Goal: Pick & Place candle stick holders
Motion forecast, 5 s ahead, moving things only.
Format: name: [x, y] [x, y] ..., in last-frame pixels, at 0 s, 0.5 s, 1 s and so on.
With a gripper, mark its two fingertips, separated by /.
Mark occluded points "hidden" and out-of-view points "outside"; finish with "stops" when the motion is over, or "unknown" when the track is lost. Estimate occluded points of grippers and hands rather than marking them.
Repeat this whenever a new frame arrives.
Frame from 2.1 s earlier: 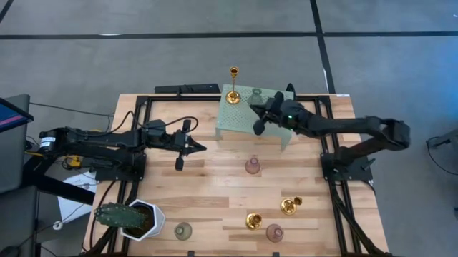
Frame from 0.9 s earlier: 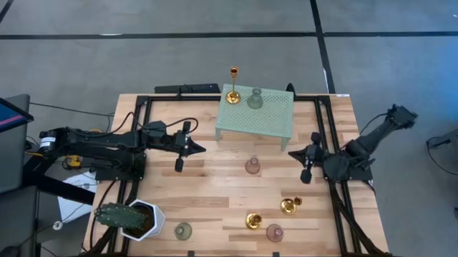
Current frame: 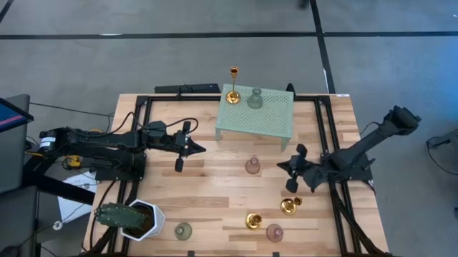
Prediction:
pink glass candle holder: [253, 166] [253, 166] [253, 166] [252, 165] [252, 165] [255, 162] [265, 144] [271, 128] [275, 113] [279, 101] [279, 101]
robot's right gripper: [276, 165]/[276, 165] [263, 166]/[263, 166] [254, 170]/[256, 163] [247, 169]/[251, 157] [247, 165]/[249, 160] [249, 162]/[251, 157] [260, 146]/[262, 141] [265, 118]/[268, 113] [272, 102]/[275, 98] [277, 97]/[280, 93] [272, 96]/[275, 93]

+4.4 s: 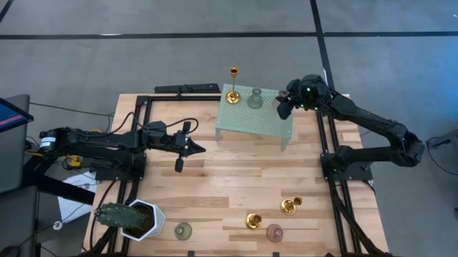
robot's right gripper: [276, 97]/[280, 94] [272, 96]/[276, 93] [272, 99]/[281, 90] [283, 116]/[290, 106] [286, 144]/[286, 134] [284, 165]/[283, 160] [275, 174]/[275, 170] [287, 171]/[287, 171] [303, 176]/[303, 176] [306, 192]/[306, 192] [302, 190]/[302, 189]

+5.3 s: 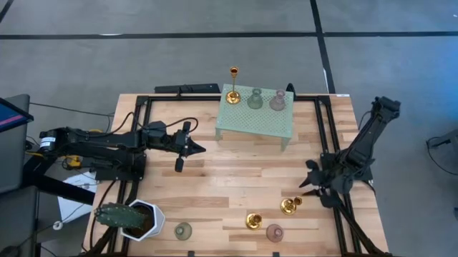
gold candlestick holder: [291, 206] [291, 206] [290, 206] [288, 203] [278, 191] [259, 175] [240, 164] [233, 160] [228, 159] stops
robot's left gripper: [206, 150]/[206, 150] [206, 150]/[206, 150] [206, 150]/[206, 150] [206, 150]/[206, 150] [206, 149]/[206, 150] [216, 147]/[215, 153] [225, 152]/[224, 161] [228, 151]/[226, 159] [228, 150]/[227, 158] [236, 153]/[234, 160] [235, 156]/[235, 158]
robot's right gripper: [302, 195]/[299, 188] [295, 206]/[292, 197] [289, 211]/[286, 203] [287, 208]/[286, 207] [275, 191]/[275, 191] [257, 174]/[257, 173] [237, 162]/[237, 162] [227, 160]/[227, 160] stops

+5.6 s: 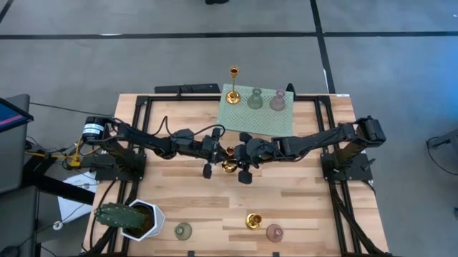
gold candlestick holder: [229, 161] [229, 156] [224, 128] [226, 113] [227, 106] stops
robot's left gripper: [235, 156]/[235, 157] [234, 151]/[234, 151] [228, 122]/[228, 123] [229, 103]/[229, 104] [233, 98]/[233, 99] [232, 97]/[233, 101] [230, 96]/[233, 104] [216, 107]/[218, 114] [208, 154]/[208, 154] [209, 169]/[209, 169] [210, 170]/[210, 170]
robot's right gripper: [227, 162]/[227, 160] [241, 164]/[241, 162] [253, 165]/[253, 165] [262, 164]/[262, 164] [270, 165]/[270, 165] [274, 167]/[274, 167] [274, 167]/[274, 167] [275, 167]/[275, 167] [279, 186]/[279, 186] [294, 217]/[294, 217] [284, 227]/[284, 225]

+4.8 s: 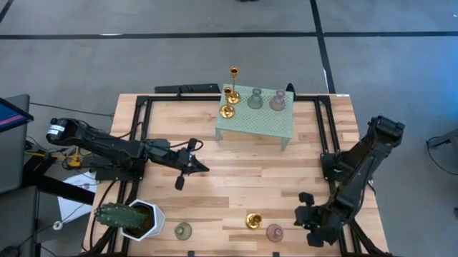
robot's left gripper: [210, 170]/[210, 170] [210, 170]/[210, 170] [210, 170]/[210, 170] [210, 170]/[210, 171] [210, 190]/[210, 190] [213, 195]/[212, 195] [213, 195]/[213, 195] [214, 193]/[214, 193] stops
robot's right gripper: [294, 224]/[294, 224] [285, 237]/[284, 228] [279, 235]/[277, 221] [277, 238]/[274, 224] [283, 242]/[282, 237] [280, 237]/[279, 236] [283, 240]/[283, 240] [278, 246]/[278, 246] [272, 246]/[272, 246] [273, 234]/[273, 234] [277, 247]/[275, 242]

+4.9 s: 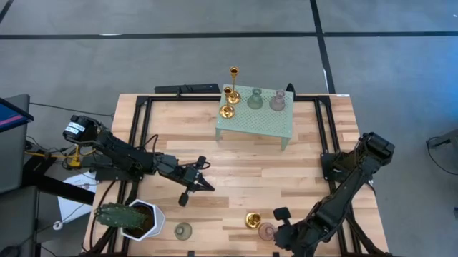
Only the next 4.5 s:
pink glass candle holder: [267, 231] [267, 231] [268, 231] [269, 228] [270, 220] [267, 203] [264, 189] stops
robot's right gripper: [277, 245]/[276, 243] [274, 242]/[271, 233] [273, 239]/[271, 233] [275, 232]/[275, 231] [274, 222]/[274, 221] [269, 205]/[269, 204] [266, 186]/[266, 186] [268, 189]/[268, 188] [268, 187]/[268, 183] [281, 192]/[281, 192]

